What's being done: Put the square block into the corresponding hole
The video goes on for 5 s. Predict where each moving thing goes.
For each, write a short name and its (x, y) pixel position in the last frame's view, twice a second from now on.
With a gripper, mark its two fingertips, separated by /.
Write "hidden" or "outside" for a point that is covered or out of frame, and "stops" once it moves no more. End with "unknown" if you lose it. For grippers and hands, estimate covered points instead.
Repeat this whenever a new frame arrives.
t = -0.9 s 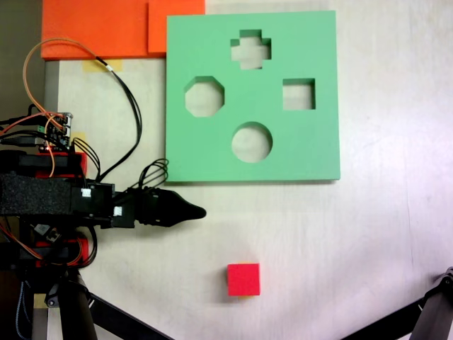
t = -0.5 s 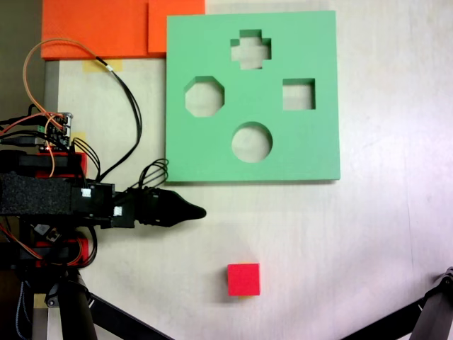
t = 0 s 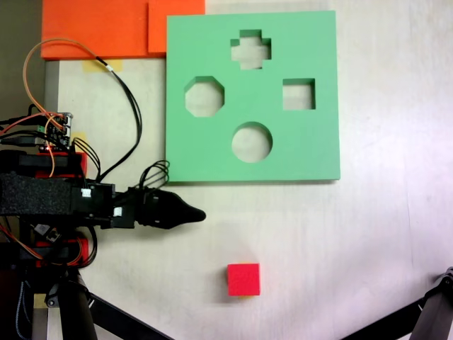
red square block: (243, 280) (243, 280) (243, 280) (243, 280) hidden hidden (242, 257) (231, 254) (257, 194) (279, 127) (284, 105)
gripper: (166, 207)/(189, 205) (146, 223)/(174, 232) (123, 215)/(174, 227) (166, 227)/(227, 243) (194, 234)/(256, 249) (201, 241)/(252, 255) (210, 245)/(242, 254) (204, 241)/(236, 251) (221, 203)/(255, 201) (258, 132)/(287, 113) (255, 118)/(281, 97)

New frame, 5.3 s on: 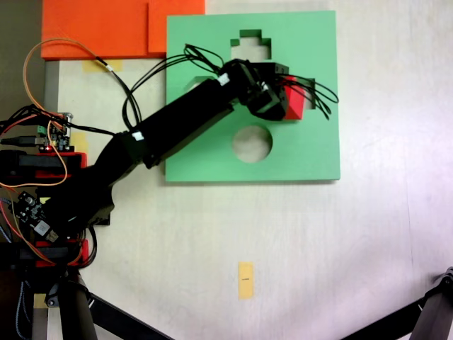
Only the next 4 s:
red square block: (287, 97) (291, 94) (295, 90) (299, 87) (299, 89) stops
gripper: (266, 107)/(291, 85) (272, 98)/(296, 75) (273, 100)/(297, 78) (275, 102)/(299, 80) (262, 116)/(304, 77) (239, 117)/(289, 70) (224, 175)/(256, 162) (215, 209)/(231, 206) (167, 207)/(189, 205)

